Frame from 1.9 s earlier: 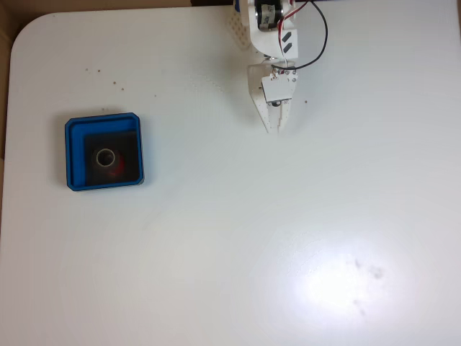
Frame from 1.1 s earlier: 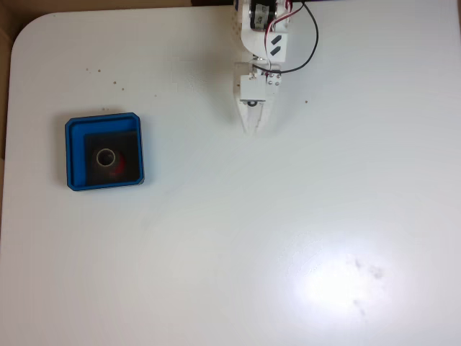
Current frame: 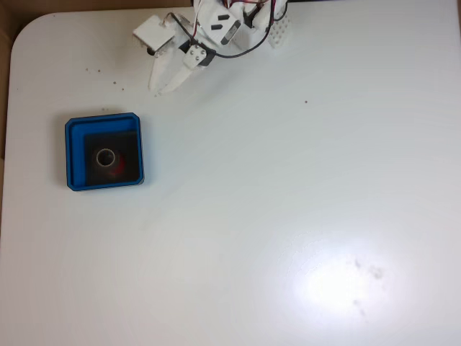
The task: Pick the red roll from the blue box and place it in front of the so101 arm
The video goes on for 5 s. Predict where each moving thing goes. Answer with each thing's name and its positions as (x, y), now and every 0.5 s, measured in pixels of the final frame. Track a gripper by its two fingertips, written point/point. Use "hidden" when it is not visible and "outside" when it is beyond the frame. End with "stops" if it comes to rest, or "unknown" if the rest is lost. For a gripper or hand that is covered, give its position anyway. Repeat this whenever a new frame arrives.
red tape roll: (109, 160) (109, 160) (109, 160) (109, 160) (109, 160) (109, 160) (111, 159) (115, 158) (108, 155) (87, 149) (105, 135)
gripper: (150, 91)/(150, 91) (115, 129)/(115, 129) (109, 147)/(109, 147) (107, 151)/(107, 151) (99, 144)/(98, 148) (102, 145)/(101, 157) (95, 148)/(94, 160) (102, 147)/(101, 159) (102, 147)/(102, 147) (80, 143)/(80, 143) (89, 130)/(89, 130)

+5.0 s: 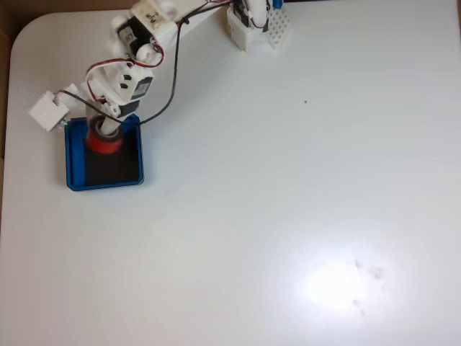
red tape roll: (105, 135) (184, 132) (236, 134) (255, 130) stops
gripper: (89, 130)/(89, 130) (163, 134)/(163, 134) (219, 142)/(219, 142) (240, 140)/(240, 140) (241, 137)/(241, 137) (241, 136)/(241, 136) (242, 133)/(242, 133) (242, 132)/(244, 134) (241, 134)/(244, 136) (242, 123)/(245, 124) (242, 123)/(245, 124)

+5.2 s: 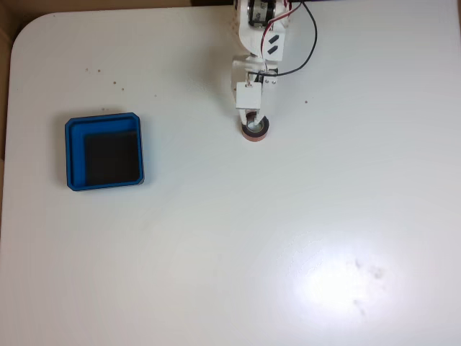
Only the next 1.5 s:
gripper: (246, 126)/(249, 127) (269, 130)/(273, 131) stops

